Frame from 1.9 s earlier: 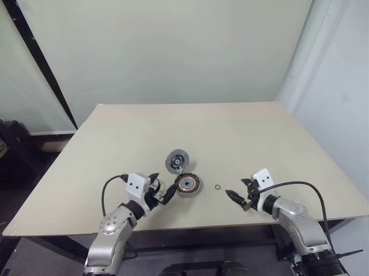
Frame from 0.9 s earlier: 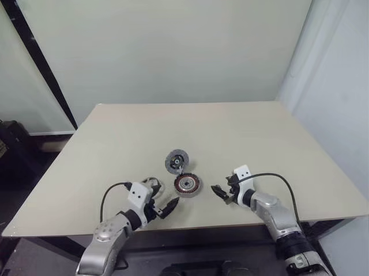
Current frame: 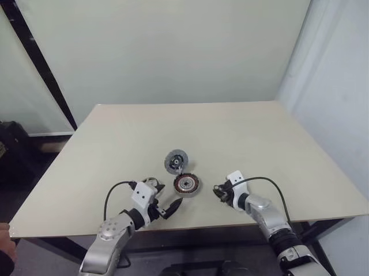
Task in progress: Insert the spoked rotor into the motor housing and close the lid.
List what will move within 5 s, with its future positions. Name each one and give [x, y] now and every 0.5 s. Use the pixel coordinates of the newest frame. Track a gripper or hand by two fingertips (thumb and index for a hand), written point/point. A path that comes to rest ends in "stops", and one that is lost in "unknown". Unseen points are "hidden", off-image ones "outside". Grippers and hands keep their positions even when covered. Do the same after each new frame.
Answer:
small metal ring washer: [216, 187] [177, 146] [178, 147] [179, 147] [179, 147] [179, 147] [179, 147] [179, 147] hidden hidden hidden
left gripper: [165, 185]/[183, 198] [165, 185]/[183, 198] [165, 185]/[182, 197] [162, 184]/[180, 196] [158, 182]/[176, 193] [147, 178]/[167, 186] [144, 178]/[164, 185] [142, 177]/[163, 184] [148, 176]/[168, 184] [152, 175]/[172, 185] [152, 175]/[172, 185]
right gripper: [213, 190]/[218, 186] [214, 187]/[216, 185] [214, 186]/[216, 185] [211, 188]/[217, 184] [206, 189]/[217, 181] [203, 183]/[218, 176] [204, 183]/[219, 174] [208, 185]/[223, 173] [210, 181]/[226, 171] [214, 180]/[229, 170] [218, 183]/[233, 173]
human hand on the left: [10, 227]/[16, 246] [4, 225]/[10, 246] [4, 241]/[10, 256] outside outside outside outside outside outside [125, 113]/[133, 112] [133, 114]/[142, 112]
human hand on the right: outside outside outside outside outside outside outside outside outside [180, 148]/[186, 147] [198, 163]/[202, 163]

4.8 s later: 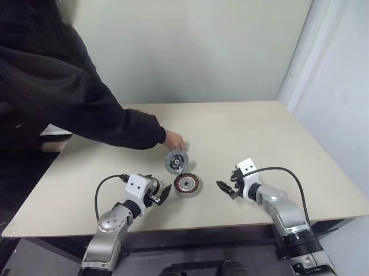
small metal ring washer: hidden hidden hidden [228, 190] [228, 190] [228, 189] [218, 183] [195, 173] [185, 182] stops
left gripper: [152, 175]/[172, 185] [152, 175]/[172, 185] [152, 176]/[172, 186] [153, 177]/[173, 187] [155, 179]/[174, 189] [157, 181]/[175, 191] [156, 183]/[175, 194] [155, 188]/[173, 201] [153, 192]/[172, 204] stops
right gripper: [216, 181]/[232, 171] [221, 186]/[235, 176] [223, 193]/[237, 181] [223, 193]/[236, 182] [222, 192]/[232, 184] [224, 191]/[229, 187] [216, 185]/[219, 182] [194, 175]/[196, 172] [184, 183]/[186, 180] stops
human hand on the right: [179, 149]/[184, 150] [225, 183]/[229, 184] [229, 188]/[234, 189] [145, 130]/[151, 133] [47, 174]/[47, 185] [14, 235]/[11, 253] [5, 227]/[2, 247] outside outside outside outside

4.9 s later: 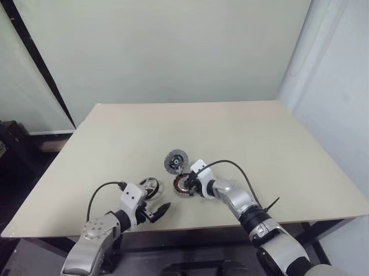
left gripper: [152, 190]/[171, 202] [153, 190]/[171, 202] [155, 189]/[172, 202] [155, 189]/[173, 202] [156, 189]/[174, 202] [157, 189]/[175, 201] [157, 189]/[175, 201] [157, 190]/[175, 203] [159, 191]/[176, 204] [159, 191]/[176, 204] [147, 197]/[167, 199]
right gripper: [184, 185]/[187, 182] [184, 185]/[186, 182] [181, 186]/[184, 183] [181, 184]/[184, 182] [182, 182]/[184, 180] [182, 182]/[184, 180] [181, 185]/[183, 182] [178, 185]/[180, 182] [179, 178]/[181, 176] [182, 182]/[185, 179] [184, 183]/[194, 174]

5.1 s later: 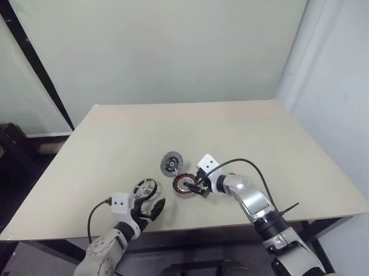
spoked rotor: [146, 189] [146, 189] [149, 187] [164, 183] [180, 178] [187, 176] [188, 182] stops
left gripper: [144, 198]/[165, 198] [147, 189]/[155, 186] [145, 185]/[148, 184] [159, 183]/[161, 181] [173, 179]/[176, 177] [179, 175]/[183, 174] [182, 178]/[186, 177] [175, 178]/[183, 180] [141, 182]/[160, 181] [146, 182]/[161, 179] [151, 182]/[162, 178]
right gripper: [184, 183]/[197, 172] [191, 185]/[205, 174] [197, 186]/[210, 171] [202, 185]/[216, 171] [207, 185]/[221, 172] [211, 189]/[224, 175] [212, 188]/[226, 174] [210, 187]/[223, 174] [191, 173]/[199, 168] [193, 181]/[200, 172] [194, 189]/[202, 176]

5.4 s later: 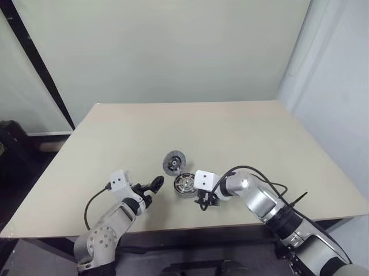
spoked rotor: [186, 183] [187, 183] [190, 185] [193, 186] hidden [194, 187] [194, 187] [193, 187] [193, 192] [186, 195] [184, 197]
motor housing with copper coils: [187, 185] [187, 185] [190, 186] [194, 188] [195, 189] [194, 189] [194, 189] [193, 189] [193, 194] [186, 197] [184, 199]
round grey motor lid: [174, 163] [175, 163] [183, 164] [193, 165] [197, 163] [197, 164] [197, 164] [195, 164] [206, 172] [204, 179] [204, 184]
left gripper: [156, 182]/[163, 177] [153, 186]/[157, 183] [152, 186]/[154, 186] [150, 188]/[153, 187] [151, 189]/[154, 189] [151, 189]/[154, 189] [152, 191]/[155, 191] [151, 191]/[154, 191] [152, 190]/[155, 190] [148, 190]/[151, 190] [144, 188]/[146, 188]
right gripper: [195, 195]/[203, 179] [194, 196]/[203, 181] [193, 196]/[200, 184] [191, 196]/[196, 188] [191, 199]/[196, 191] [195, 198]/[203, 187] [194, 200]/[204, 187] [192, 194]/[197, 189] [188, 196]/[193, 191] [179, 198]/[187, 191] [172, 193]/[189, 182]

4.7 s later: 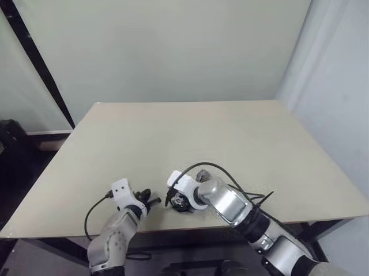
round grey motor lid: [204, 182] [204, 184] [192, 188] [182, 193] [181, 195] stops
left gripper: [147, 190]/[150, 190] [145, 188]/[148, 188] [152, 188]/[155, 188] [157, 188]/[159, 189] [156, 189]/[158, 189] [154, 189]/[157, 189] [153, 189]/[156, 189] [154, 188]/[156, 189] [155, 189]/[158, 190] stops
right gripper: [176, 199]/[185, 191] [191, 178]/[204, 172] [192, 184]/[199, 176] [184, 196]/[189, 181] [180, 198]/[189, 181] [178, 201]/[187, 182] [176, 204]/[184, 184] [176, 204]/[183, 185] [176, 203]/[182, 185] stops

